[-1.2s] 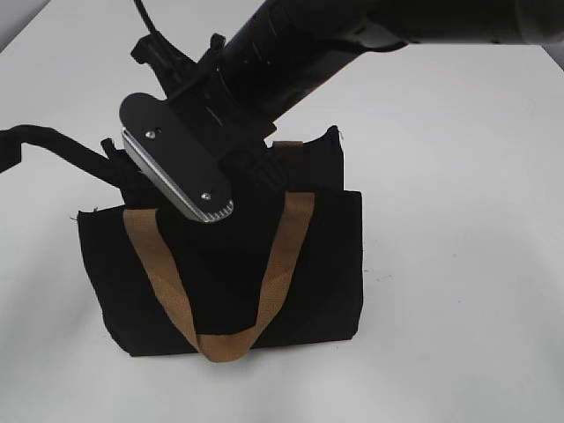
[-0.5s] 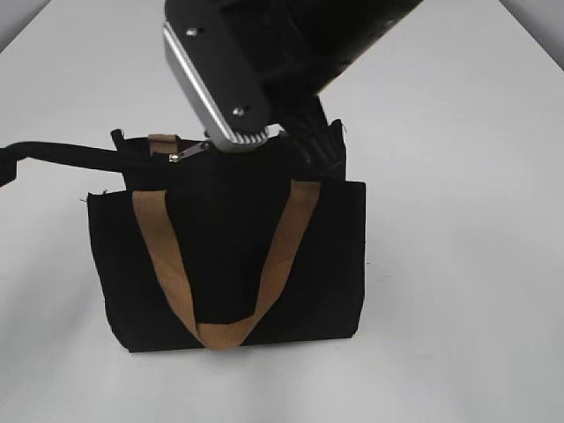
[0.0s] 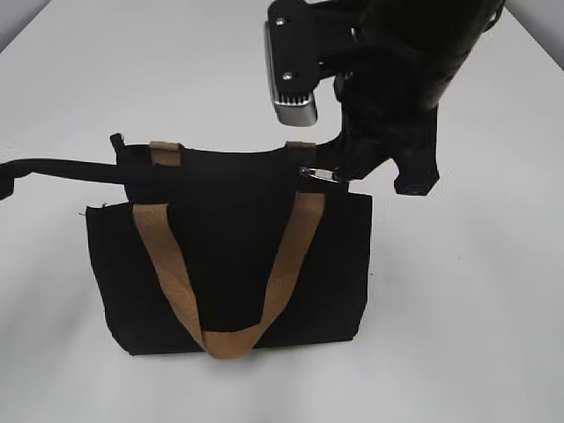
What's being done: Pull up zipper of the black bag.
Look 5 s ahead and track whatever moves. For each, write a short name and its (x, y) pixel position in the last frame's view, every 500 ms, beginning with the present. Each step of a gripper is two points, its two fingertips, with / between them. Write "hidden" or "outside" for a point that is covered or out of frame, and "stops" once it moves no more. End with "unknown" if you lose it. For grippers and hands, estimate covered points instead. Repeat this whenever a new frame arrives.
black bag with brown handles: (229, 247) (210, 245) (153, 275) (118, 290) stops
robot's left gripper: (9, 180)/(10, 180) outside outside outside stops
robot's right gripper: (345, 172)/(345, 172) (372, 184)/(390, 162) (493, 284)/(544, 242) outside stops

